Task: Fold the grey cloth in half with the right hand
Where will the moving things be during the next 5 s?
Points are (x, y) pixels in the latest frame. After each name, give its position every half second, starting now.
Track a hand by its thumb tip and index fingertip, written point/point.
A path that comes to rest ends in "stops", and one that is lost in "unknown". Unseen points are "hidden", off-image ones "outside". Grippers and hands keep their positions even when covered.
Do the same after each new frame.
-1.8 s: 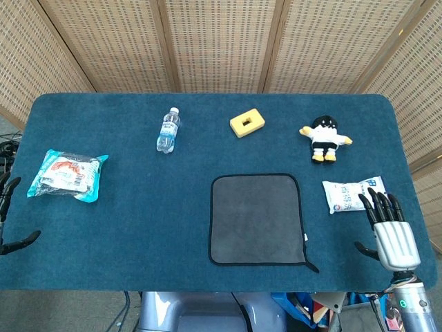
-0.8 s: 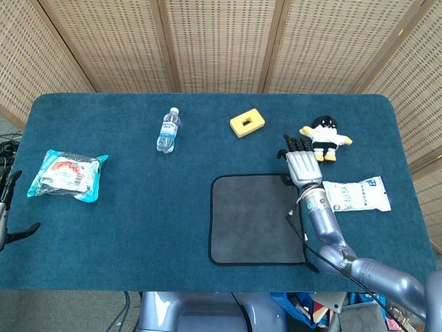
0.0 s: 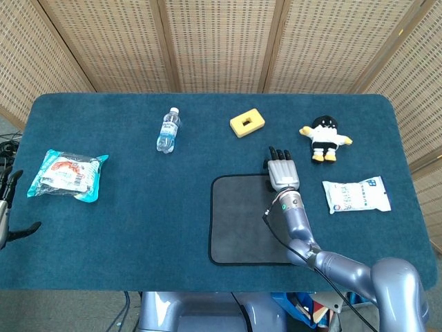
grey cloth with green underside: (257, 220) (257, 220) (257, 220) (257, 220) (257, 220) (257, 221) (257, 225) (257, 230) (256, 235) (256, 240) (257, 241)
right robot hand: (267, 181)/(264, 167) (262, 178)/(259, 170) (261, 178)/(258, 173) (260, 180)/(257, 175) (260, 181)/(257, 177) (258, 187)/(255, 182) (257, 203)/(254, 198) (252, 223)/(249, 217) (249, 240)/(246, 235) (252, 254)/(249, 249) (259, 259)/(255, 253)

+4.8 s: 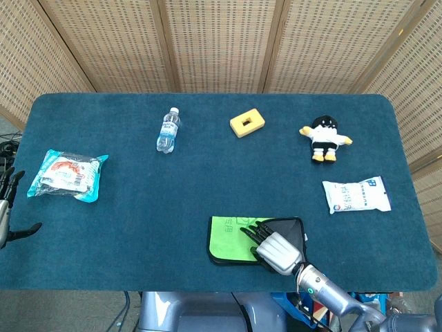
right robot hand: (256, 259)/(252, 253) (263, 259)/(259, 252) (268, 261)/(244, 231) (272, 239)/(253, 212) (273, 225)/(261, 207) (272, 225)/(264, 212) (272, 223)/(268, 217) (278, 227)/(274, 221) (292, 236)/(286, 227) (315, 258)/(292, 230) (320, 259)/(294, 221)

